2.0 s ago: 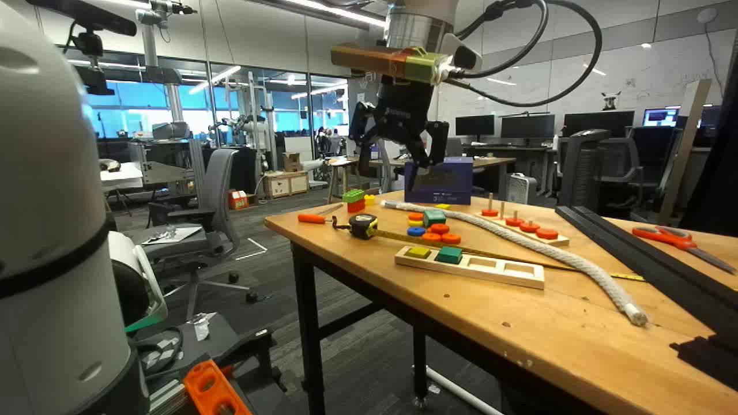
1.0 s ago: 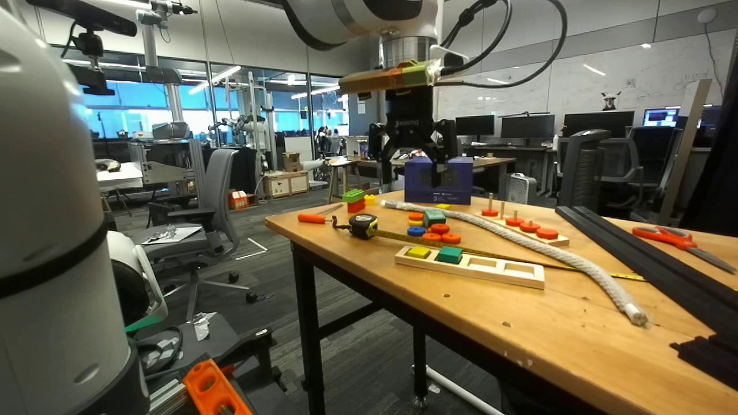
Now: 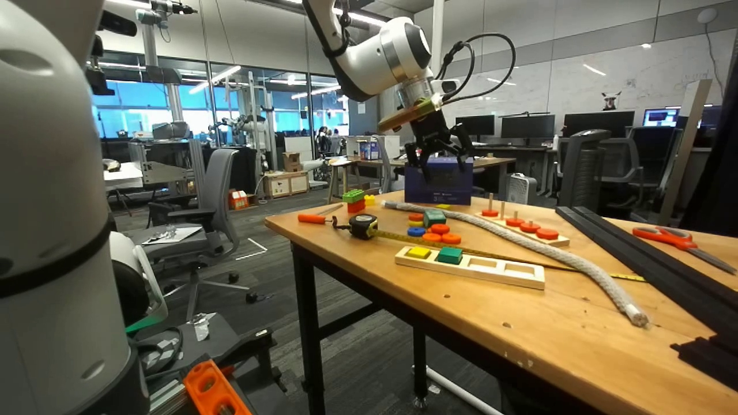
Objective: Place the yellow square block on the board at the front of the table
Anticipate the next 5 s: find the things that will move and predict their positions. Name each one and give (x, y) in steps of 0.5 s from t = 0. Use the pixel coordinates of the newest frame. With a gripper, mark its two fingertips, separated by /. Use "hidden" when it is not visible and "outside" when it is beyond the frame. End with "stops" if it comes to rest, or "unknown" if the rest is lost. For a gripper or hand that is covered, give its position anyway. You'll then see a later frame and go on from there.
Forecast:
yellow square block: (444, 207) (444, 207) (444, 207) (444, 207) (444, 207) (445, 207) (447, 199) (450, 177) (467, 145) (482, 142) (480, 163)
gripper: (464, 172)/(431, 181) (468, 182)/(437, 186) (466, 196)/(436, 195) (462, 204)/(433, 200) (461, 207)/(432, 202) (455, 210)/(440, 207) (452, 206)/(442, 204) (459, 179)/(449, 178) (478, 141)/(467, 142) (499, 139)/(486, 142) (495, 165)/(479, 166)

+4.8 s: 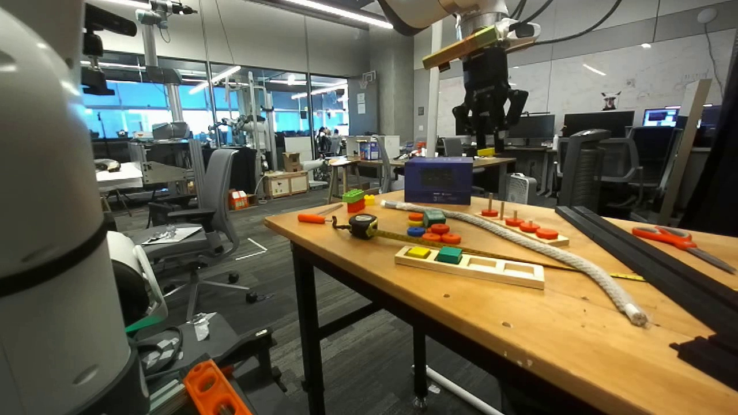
yellow square block: (485, 152) (471, 179) (469, 197) (468, 213) (470, 225) (470, 238) (475, 249) (479, 258) (482, 264) stops
gripper: (500, 153)/(485, 155) (485, 182)/(467, 182) (477, 207)/(458, 204) (482, 219)/(462, 215) (480, 230)/(461, 225) (480, 244)/(461, 238) (485, 255)/(466, 249) (487, 262)/(468, 256) (502, 264)/(457, 250) (512, 262)/(455, 245) (517, 193)/(460, 187)

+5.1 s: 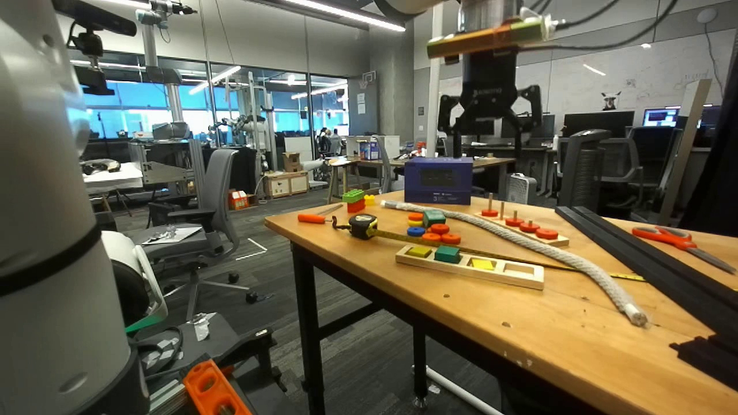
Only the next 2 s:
gripper: (516, 162)/(460, 162) (494, 33)/(442, 60) outside outside/(342, 46) (345, 50)/(301, 75)

